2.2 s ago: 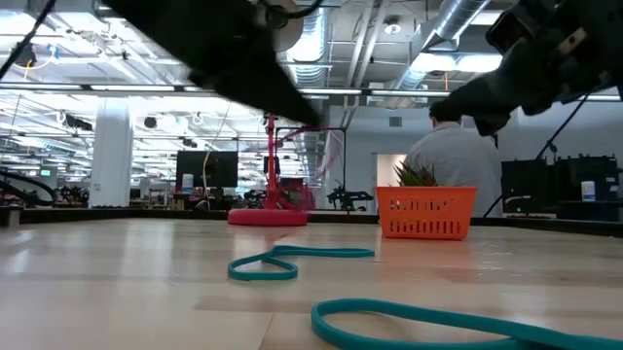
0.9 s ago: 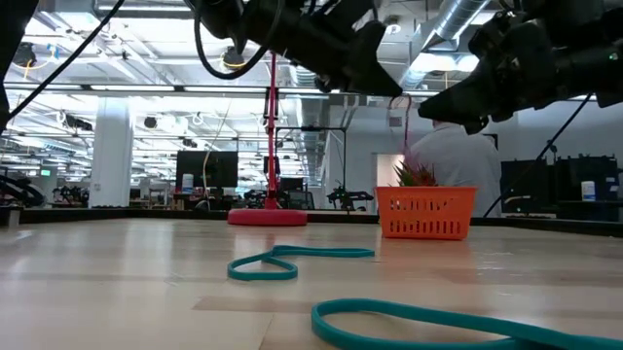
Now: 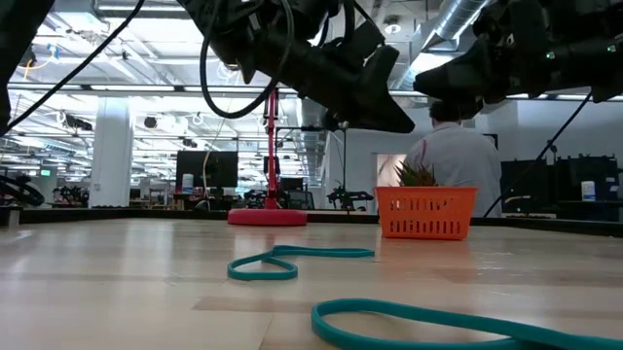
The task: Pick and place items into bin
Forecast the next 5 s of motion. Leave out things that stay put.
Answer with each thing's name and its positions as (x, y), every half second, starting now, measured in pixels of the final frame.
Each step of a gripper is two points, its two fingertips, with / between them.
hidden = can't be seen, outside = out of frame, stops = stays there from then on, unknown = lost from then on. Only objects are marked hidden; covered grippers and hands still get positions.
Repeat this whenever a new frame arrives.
teal rubber band: (292, 262) (292, 262) (292, 262) (292, 262) (292, 262) (290, 262) (322, 240) (364, 213) (405, 185) hidden hidden
robot's left gripper: (411, 127)/(412, 127) (414, 117)/(423, 112) outside outside (177, 15)/(178, 3) (173, 19)/(174, 8) stops
robot's right gripper: (415, 81)/(412, 86) (417, 98)/(415, 104) (422, 84)/(418, 91) (328, 142)/(325, 145) (284, 236)/(284, 235) (286, 261)/(287, 259) (286, 261)/(287, 261) (357, 74)/(357, 74) (423, 144)/(423, 144) (415, 188)/(416, 188) (401, 167)/(401, 170)

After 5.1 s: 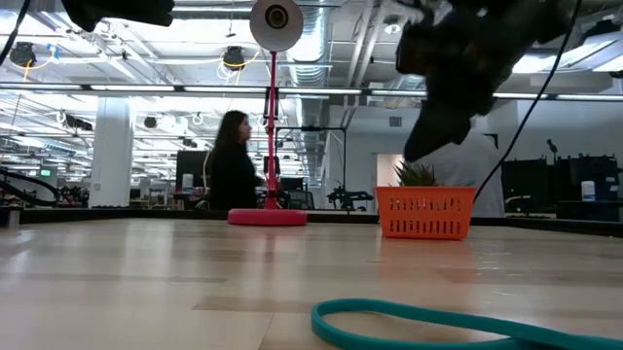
teal rubber band: (467, 330) (467, 330) (467, 330) (467, 327) (463, 223) (448, 99) (434, 142) hidden hidden hidden hidden
robot's left gripper: (172, 20)/(173, 9) (169, 34)/(170, 25) (166, 42)/(166, 32) (166, 39)/(167, 28) (167, 39)/(167, 27) (169, 37)/(169, 26) (170, 36)/(170, 25) (169, 37)/(169, 27) (168, 38)/(168, 28) (163, 42)/(160, 32) (152, 29)/(148, 12)
robot's right gripper: (407, 156)/(406, 161) (499, 9)/(474, 38) outside/(559, 294) outside (513, 235)/(512, 235) (444, 49)/(444, 49) (431, 163)/(431, 163) (424, 223)/(424, 223) (409, 200)/(411, 199) (427, 131)/(429, 134) (459, 97)/(459, 101)

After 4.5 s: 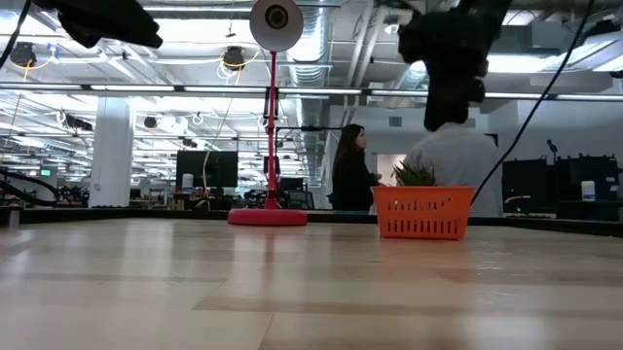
robot's left gripper: (163, 42)/(160, 32) (152, 29)/(148, 12) outside outside outside (59, 6)/outside outside stops
robot's right gripper: (427, 131)/(429, 134) (459, 97)/(459, 101) (514, 26)/(508, 35) outside outside (559, 27)/(546, 37) (558, 36)/(545, 46) stops

